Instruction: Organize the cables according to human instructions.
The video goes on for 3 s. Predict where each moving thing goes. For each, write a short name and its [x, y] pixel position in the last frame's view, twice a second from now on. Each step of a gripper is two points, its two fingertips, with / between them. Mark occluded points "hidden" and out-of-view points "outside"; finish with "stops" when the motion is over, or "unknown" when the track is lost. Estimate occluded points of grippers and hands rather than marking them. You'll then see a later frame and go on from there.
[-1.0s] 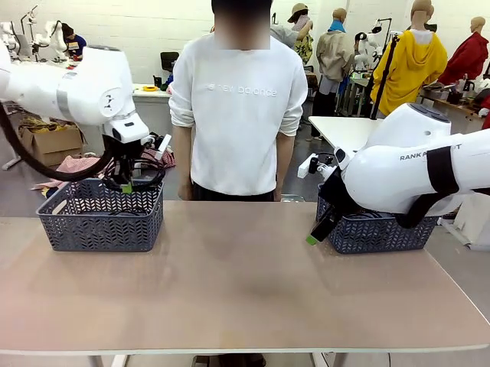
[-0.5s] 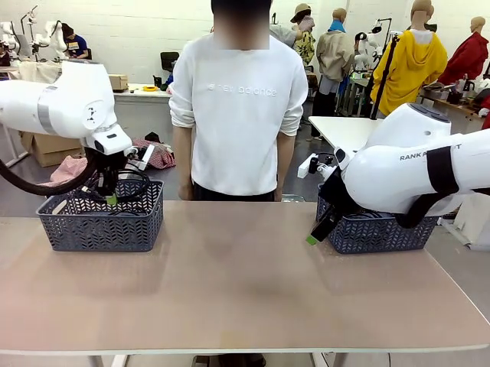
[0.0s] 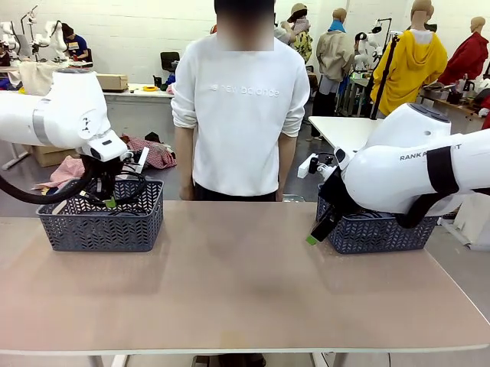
coiled black cable: [113, 189] [116, 213] stops
robot's left gripper: [111, 206]/[112, 203] [110, 210]/[114, 196] [108, 212]/[114, 194] [110, 211]/[115, 191] [113, 205]/[117, 187] stops

